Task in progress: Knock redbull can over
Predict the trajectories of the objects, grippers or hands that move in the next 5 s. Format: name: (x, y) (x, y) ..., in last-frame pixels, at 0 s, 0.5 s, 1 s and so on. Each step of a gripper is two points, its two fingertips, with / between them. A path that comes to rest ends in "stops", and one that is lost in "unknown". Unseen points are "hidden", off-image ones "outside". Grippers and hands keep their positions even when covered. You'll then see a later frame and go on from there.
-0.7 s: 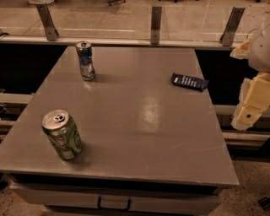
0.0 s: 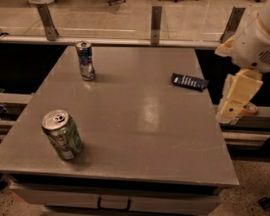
blue and silver Red Bull can: (86, 61) (86, 61) (86, 61) (86, 61) (86, 61) (86, 61) (86, 61) (84, 61) (88, 61) (105, 56) (129, 43)
robot gripper with yellow fingers: (222, 120)/(220, 108) (167, 99)/(166, 89) (131, 85)/(131, 76) (112, 78)/(113, 70) (100, 75)/(102, 67) (84, 69)/(86, 61) (70, 64)/(74, 57) (59, 61)/(63, 55) (63, 60)/(65, 56) (80, 55)/(81, 52) (101, 43)/(102, 41)

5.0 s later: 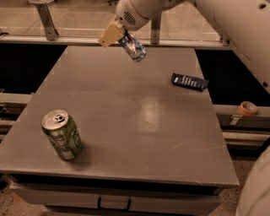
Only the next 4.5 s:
blue and silver Red Bull can: (129, 43) (118, 59) (109, 73) (102, 83) (98, 85) (91, 93) (88, 95) (88, 95) (88, 95) (89, 92)
robot gripper with yellow fingers: (101, 43)/(102, 41) (93, 62)/(94, 59) (86, 77)/(87, 74) (79, 89)/(80, 85) (75, 96)/(77, 87) (74, 99)/(76, 87) (75, 98)/(78, 86) (84, 95)/(86, 84) (103, 89)/(105, 80) (138, 73)/(138, 65)

